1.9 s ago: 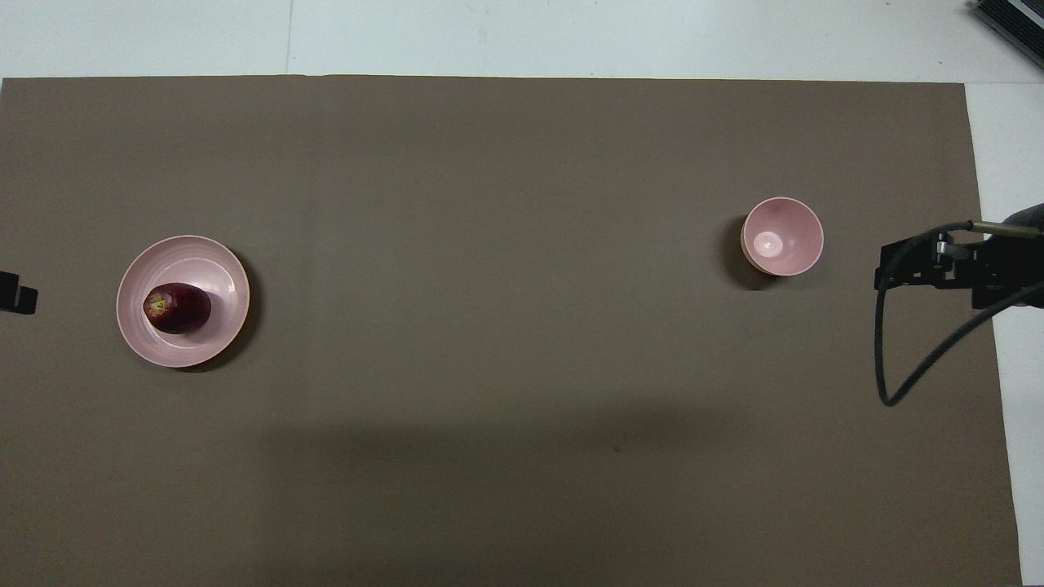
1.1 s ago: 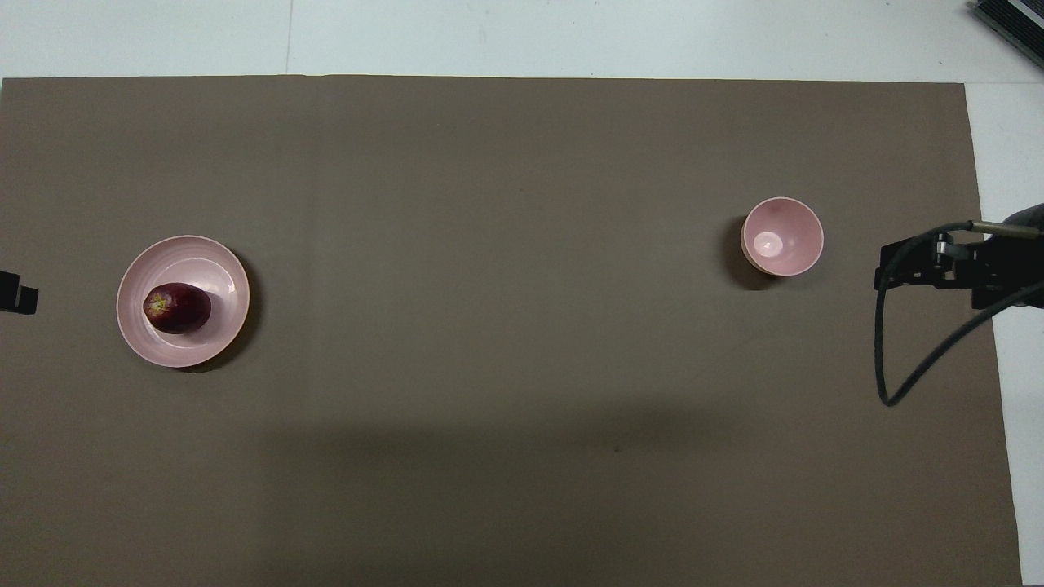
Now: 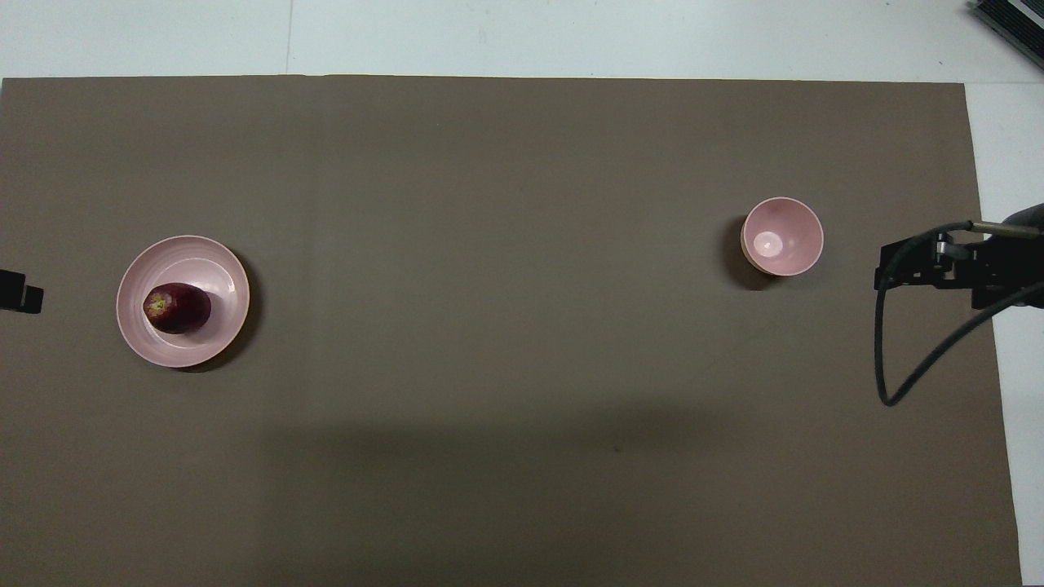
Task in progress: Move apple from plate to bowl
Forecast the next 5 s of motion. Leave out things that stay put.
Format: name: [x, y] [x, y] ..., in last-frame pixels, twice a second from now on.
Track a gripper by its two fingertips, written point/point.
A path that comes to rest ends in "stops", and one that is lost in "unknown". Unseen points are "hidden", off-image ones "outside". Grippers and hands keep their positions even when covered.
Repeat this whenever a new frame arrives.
dark red apple: [176, 308] [176, 308] [176, 308] [176, 308] [176, 308] [176, 308] [176, 308] [175, 305] [171, 292] [175, 274] [229, 261]
robot's left gripper: [28, 299]/outside [24, 285]/outside [64, 268]/outside [102, 289]/[23, 282] [146, 306]/[76, 299] [177, 317]/[113, 311] [193, 302]/[132, 297] [196, 307]/[141, 302] [191, 292]/[142, 286] [191, 273]/[138, 265] [239, 257]/[192, 260]
robot's right gripper: [970, 299]/[881, 281] [970, 299]/[881, 281] [970, 299]/[881, 281] [970, 299]/[881, 281] [970, 299]/[881, 281] [970, 299]/[881, 281] [970, 299]/[881, 281] [970, 299]/[881, 281] [970, 299]/[881, 281] [972, 299]/[884, 280] [923, 308]/[845, 286]

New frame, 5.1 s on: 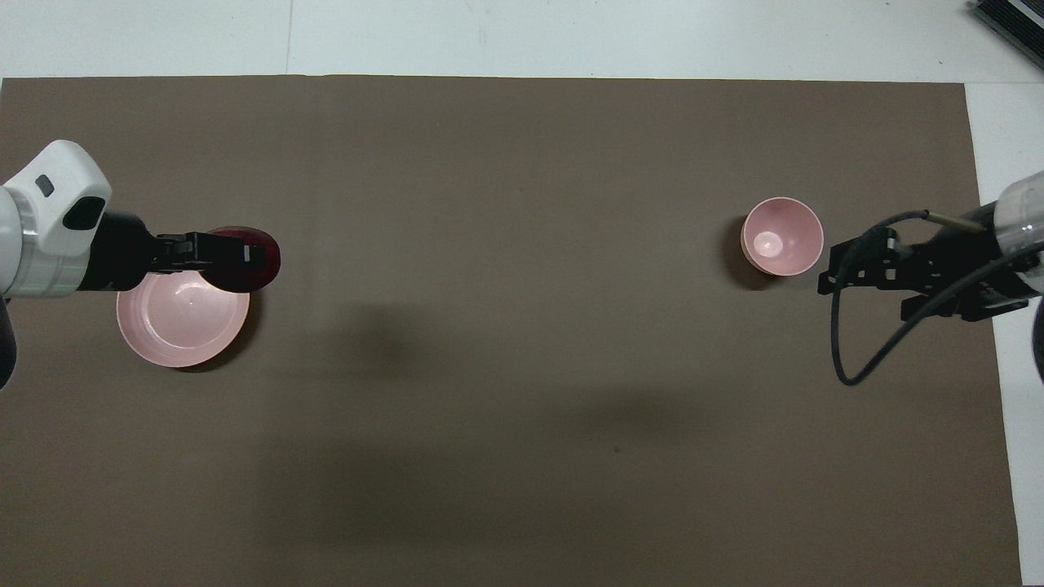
dark red apple: [241, 259] [296, 258] [395, 262] [498, 293] [500, 292] [513, 289] [514, 289] [537, 287] [585, 283] [623, 278] [776, 255]
robot's left gripper: [258, 253]/[214, 259] [357, 246]/[315, 259] [464, 261]/[417, 276] [520, 282]/[472, 297] [524, 276]/[477, 291] [535, 276]/[488, 292] [535, 276]/[488, 292] [539, 273]/[483, 295] [487, 284]/[427, 304] [373, 283]/[306, 285] [287, 262]/[215, 256]
robot's right gripper: [897, 312]/[822, 286] [740, 320]/[684, 275] [603, 315]/[568, 250] [539, 328]/[518, 256] [526, 326]/[514, 252] [509, 321]/[502, 253] [507, 319]/[501, 256] [532, 316]/[524, 254] [588, 312]/[571, 257] [691, 286]/[659, 246] [790, 265]/[748, 242]

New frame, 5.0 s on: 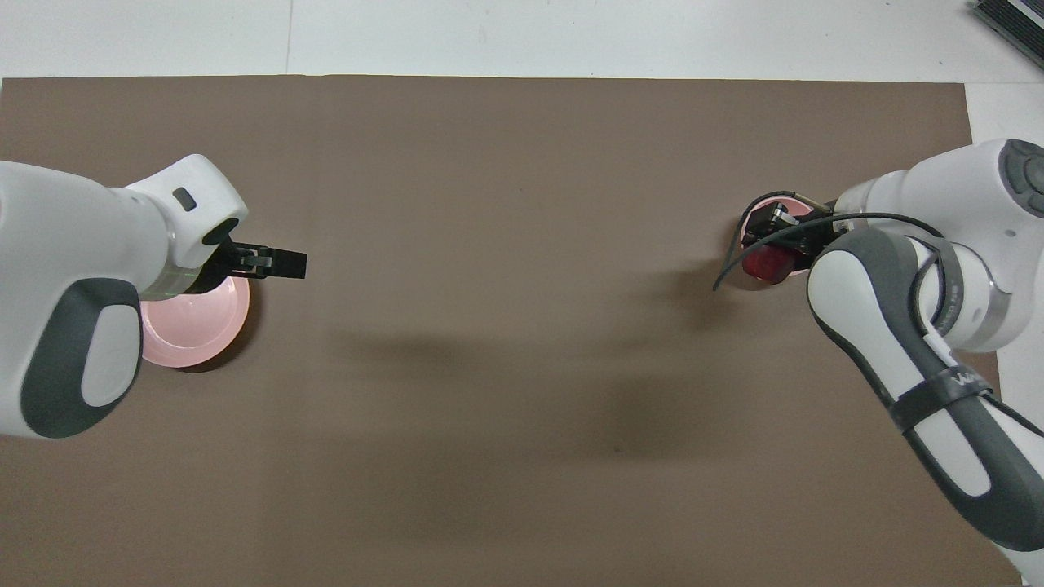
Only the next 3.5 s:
dark red apple: [773, 256] [799, 248] [785, 245] [774, 241] stops
robot's left gripper: [298, 264]/[226, 259] [195, 250]/[112, 242] [91, 266]/outside [64, 271]/outside [55, 268]/outside [46, 269]/outside stops
robot's right gripper: [783, 266]/[741, 242] [811, 248]/[767, 230] [797, 250]/[754, 233] [813, 240]/[759, 222] [878, 237]/[809, 227] [962, 264]/[877, 257] [1024, 299]/[929, 289] [1010, 301]/[918, 291]

